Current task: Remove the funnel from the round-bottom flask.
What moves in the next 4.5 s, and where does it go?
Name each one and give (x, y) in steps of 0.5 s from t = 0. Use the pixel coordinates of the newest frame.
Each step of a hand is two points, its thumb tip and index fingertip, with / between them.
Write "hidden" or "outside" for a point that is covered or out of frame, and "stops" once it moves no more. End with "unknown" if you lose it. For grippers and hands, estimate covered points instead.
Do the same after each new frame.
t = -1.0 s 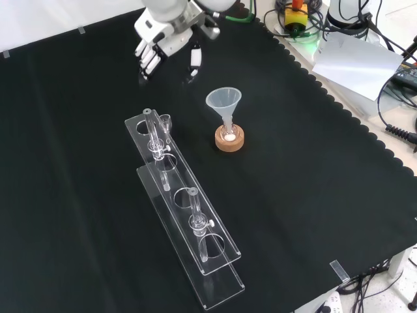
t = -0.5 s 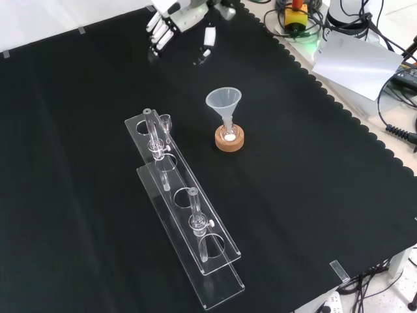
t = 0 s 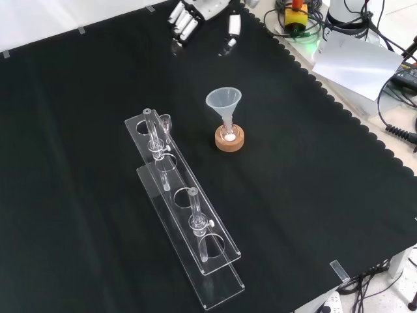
white five-fingered robot hand: (220, 55)/(175, 53) (237, 63)/(188, 68) (245, 75)/(190, 83) (246, 81)/(192, 92) (250, 92)/(195, 104) (250, 98)/(195, 111) (248, 101)/(194, 115) (248, 104)/(195, 118) (244, 104)/(201, 117) (245, 102)/(206, 112)

